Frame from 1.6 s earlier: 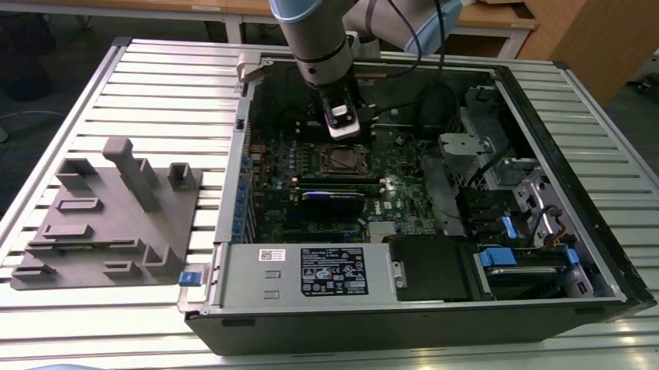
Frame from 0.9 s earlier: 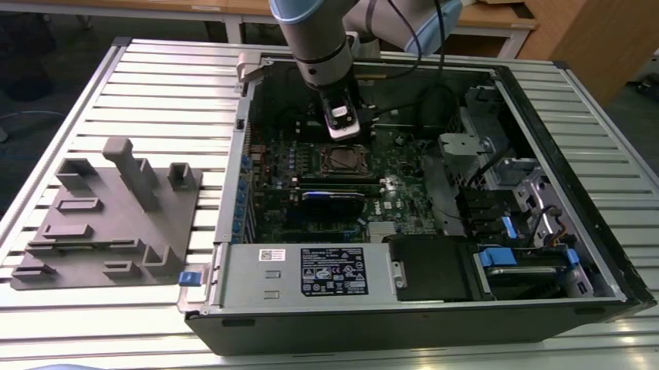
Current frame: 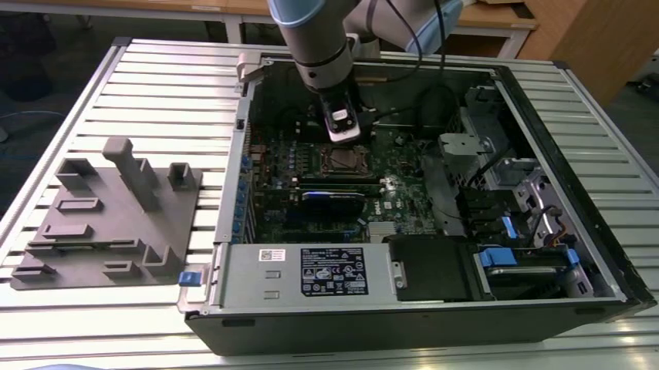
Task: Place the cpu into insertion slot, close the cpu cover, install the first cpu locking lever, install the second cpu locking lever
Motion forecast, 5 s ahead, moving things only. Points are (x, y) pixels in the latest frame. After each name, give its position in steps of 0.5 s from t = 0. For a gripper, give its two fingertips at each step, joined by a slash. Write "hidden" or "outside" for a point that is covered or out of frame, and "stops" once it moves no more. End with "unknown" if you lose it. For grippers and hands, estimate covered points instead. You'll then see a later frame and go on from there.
gripper: (353, 144)/(352, 143) (352, 142)/(352, 142) (352, 141)/(352, 141) (352, 141)/(352, 141) (352, 140)/(352, 140) (353, 138)/(352, 138) (353, 136)/(353, 136) (353, 137)/(353, 137) (351, 144)/(351, 144) (348, 151)/(348, 151) (346, 155)/(346, 155)

